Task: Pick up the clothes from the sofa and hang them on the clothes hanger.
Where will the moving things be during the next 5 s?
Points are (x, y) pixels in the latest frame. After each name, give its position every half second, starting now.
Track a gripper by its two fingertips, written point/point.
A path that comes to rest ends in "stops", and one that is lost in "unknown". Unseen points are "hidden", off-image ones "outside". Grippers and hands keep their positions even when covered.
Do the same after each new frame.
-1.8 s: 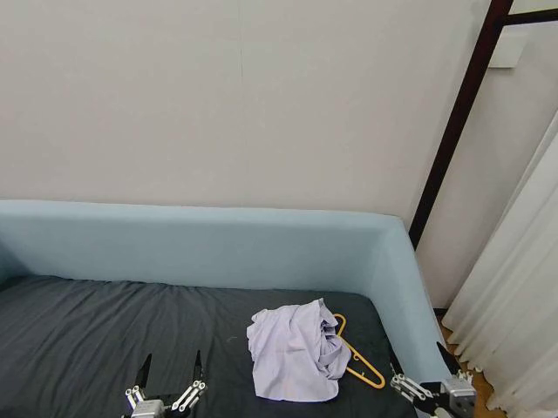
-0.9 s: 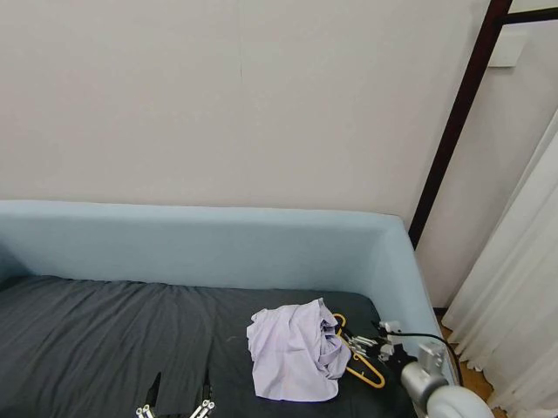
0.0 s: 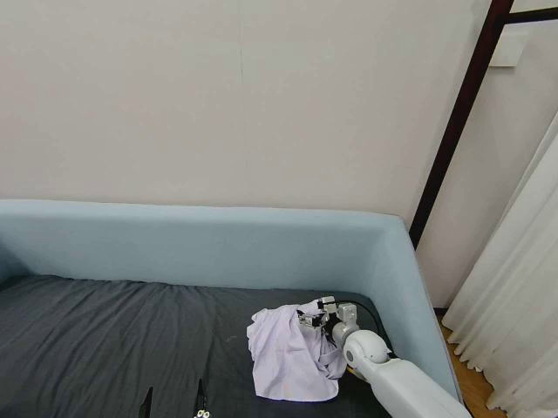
lavender shirt: (296, 352) (296, 352) (296, 351) (302, 327) (324, 289) (368, 245) (347, 292) (301, 343) (270, 356) (257, 361) (257, 361)
robot's left gripper: (154, 392)/(199, 383) (154, 393)/(199, 385) (154, 393)/(199, 386) (154, 390)/(199, 382) (156, 388)/(201, 380) (155, 386)/(200, 379) (144, 393)/(190, 383) (127, 408)/(174, 394) outside/(169, 403) outside/(173, 406) outside/(174, 406)
robot's right gripper: (323, 308)/(300, 311) (318, 310)/(306, 312) (311, 314)/(311, 314) (316, 271)/(316, 271) (332, 227)/(332, 227) (410, 111)/(410, 111) (335, 186)/(335, 186) (238, 325)/(238, 325) (168, 307)/(168, 307) (215, 301)/(209, 305) (230, 301)/(213, 318)

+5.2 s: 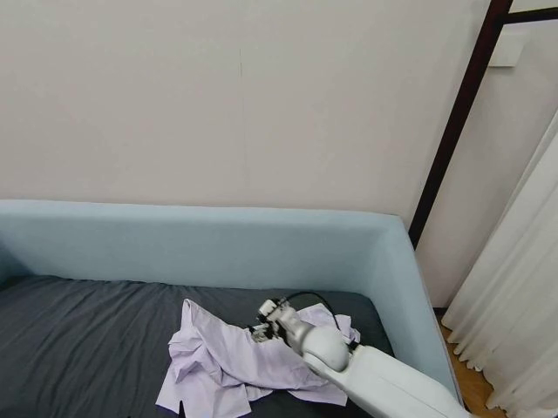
lavender shirt: (257, 361) (257, 361) (257, 361) (257, 360) (257, 360) (257, 360) (255, 358) (251, 354) (247, 351) stops
robot's left gripper: outside/(179, 406) outside/(183, 406) outside/(182, 407) outside/(180, 407) outside/(181, 407) outside/(182, 406) outside/(184, 405) outside/(185, 406) (138, 415)/(186, 407) (120, 416)/(171, 414) (162, 400)/(208, 412)
robot's right gripper: (268, 302)/(248, 324) (345, 345)/(324, 368) (364, 380)/(346, 407) (358, 390)/(340, 415) (348, 389)/(334, 400) (345, 385)/(335, 394) (339, 386)/(336, 389) (329, 380)/(329, 380) (292, 304)/(292, 304) (289, 281)/(288, 281) (283, 272)/(283, 272)

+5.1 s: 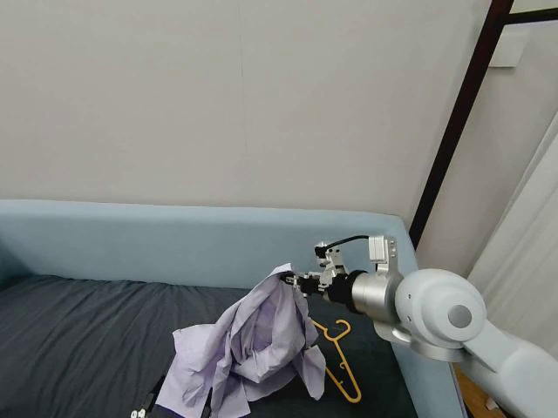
lavender shirt: (248, 347) (251, 346) (250, 344) (250, 344) (250, 345) (251, 347) (250, 343) (246, 336) (252, 313) (252, 317) (247, 333)
robot's left gripper: (165, 387)/(210, 399) (183, 342)/(219, 350) (211, 329)/(237, 341) (222, 334)/(244, 344) (232, 334)/(250, 342) (235, 333)/(241, 336) (226, 329)/(226, 329) (211, 299)/(211, 299) (217, 249)/(217, 249) (217, 263)/(217, 263) (195, 253)/(195, 254)
robot's right gripper: (283, 277)/(283, 277) (293, 272)/(293, 272) (283, 268)/(283, 268) (284, 268)/(284, 268) (287, 272)/(287, 272) (290, 277)/(290, 277) (291, 278)/(291, 278) (300, 274)/(300, 274) (315, 234)/(315, 234) (321, 227)/(321, 227) (306, 222)/(306, 222)

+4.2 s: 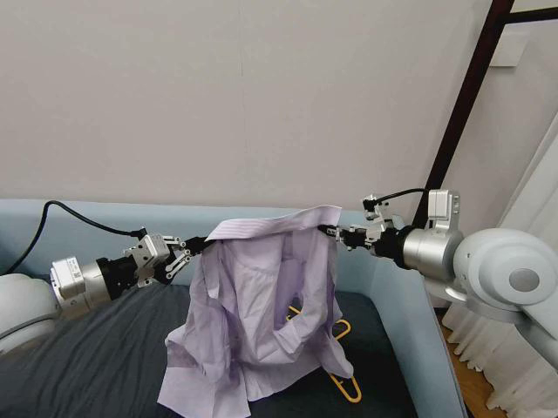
lavender shirt: (255, 307) (250, 323) (245, 340) (241, 354) (242, 357) stops
robot's left gripper: (211, 240)/(212, 240) (213, 248)/(213, 248) (182, 263)/(182, 263) (195, 319)/(195, 319) (208, 317)/(208, 317) (204, 314)/(204, 314) (206, 310)/(206, 310) (204, 305)/(204, 305) (205, 305)/(205, 305) (204, 307)/(204, 307) (205, 311)/(205, 311)
robot's right gripper: (322, 228)/(322, 228) (317, 221)/(317, 221) (281, 235)/(281, 235) (277, 303)/(277, 303) (298, 317)/(298, 317) (310, 320)/(303, 323) (302, 326)/(283, 345) (279, 334)/(253, 350) (277, 340)/(250, 353) (277, 337)/(259, 343) (274, 334)/(271, 335)

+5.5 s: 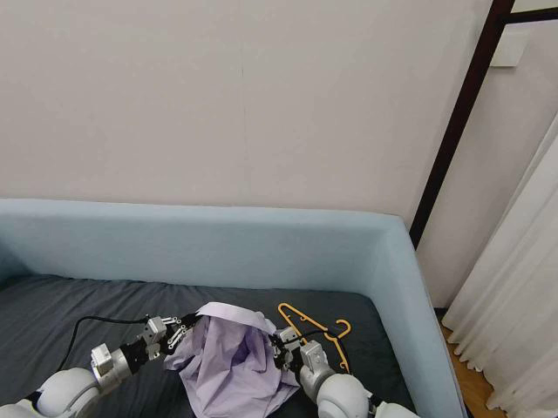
lavender shirt: (242, 360) (245, 361) (248, 360) (249, 359) (249, 359) (249, 360) (249, 360) (249, 361) (250, 358) (251, 355) (251, 346)
robot's left gripper: (201, 314)/(201, 314) (201, 322)/(211, 336) (195, 364)/(215, 393) (189, 358)/(216, 373) (208, 362)/(233, 376) (222, 360)/(235, 367) (224, 366)/(224, 366) (216, 368)/(217, 369) (208, 364)/(223, 372) (216, 368)/(217, 368) (212, 330)/(213, 330)
robot's right gripper: (271, 336)/(271, 336) (273, 324)/(273, 324) (275, 309)/(275, 309) (290, 309)/(290, 309) (296, 310)/(296, 310) (298, 311)/(298, 311) (299, 310)/(298, 310) (307, 307)/(307, 307) (307, 307)/(307, 307) (309, 307)/(308, 307) (305, 296)/(305, 296)

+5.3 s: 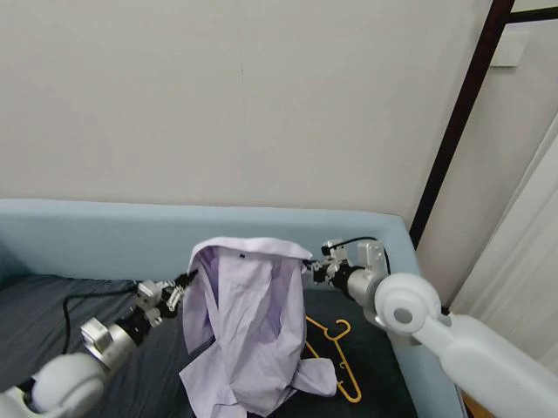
lavender shirt: (250, 325) (251, 289) (262, 292) (259, 334) (253, 361) (251, 355) (253, 362) stops
robot's left gripper: (194, 272)/(194, 272) (183, 210)/(183, 210) (185, 181)/(186, 181) (169, 243)/(169, 243) (176, 301)/(176, 301) (174, 296)/(174, 296) (177, 307)/(177, 307) (178, 309)/(178, 309) (179, 309)/(179, 309) (183, 310)/(183, 310) (184, 311)/(184, 311)
robot's right gripper: (306, 263)/(306, 263) (332, 209)/(332, 209) (361, 220)/(361, 220) (326, 274)/(326, 274) (284, 303)/(284, 303) (283, 290)/(283, 290) (302, 310)/(292, 313) (347, 317)/(323, 322) (359, 343)/(335, 346) (347, 348)/(334, 349) (341, 352)/(339, 352)

